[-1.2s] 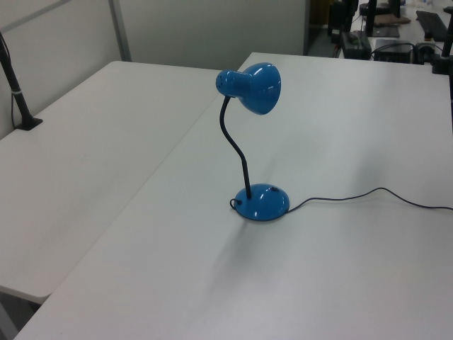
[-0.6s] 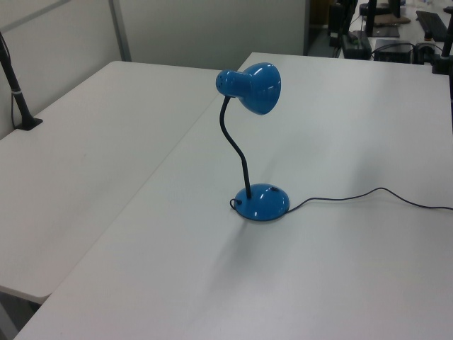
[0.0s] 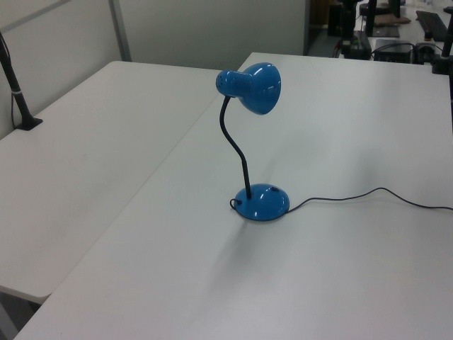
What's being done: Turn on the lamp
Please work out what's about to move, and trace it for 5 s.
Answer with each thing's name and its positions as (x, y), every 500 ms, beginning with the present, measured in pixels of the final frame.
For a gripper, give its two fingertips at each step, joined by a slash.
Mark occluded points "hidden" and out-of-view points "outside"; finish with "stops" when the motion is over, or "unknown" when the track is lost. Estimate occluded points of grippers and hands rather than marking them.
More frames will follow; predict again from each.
gripper: (346, 42)/(345, 54) (350, 78)/(356, 87) (326, 120)/(326, 121) (294, 153)/(293, 153) (279, 173)/(279, 173) (275, 184)/(275, 184) (272, 189)/(272, 189) stops

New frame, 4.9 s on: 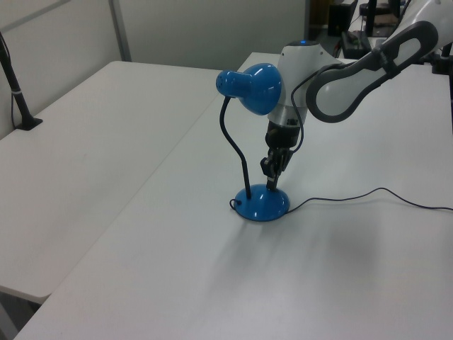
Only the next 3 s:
gripper: (271, 188)/(271, 188) (272, 189)/(272, 189) (272, 189)/(272, 189) (271, 190)/(271, 190) (271, 190)/(271, 190) (290, 177)/(290, 177) (325, 121)/(322, 125)

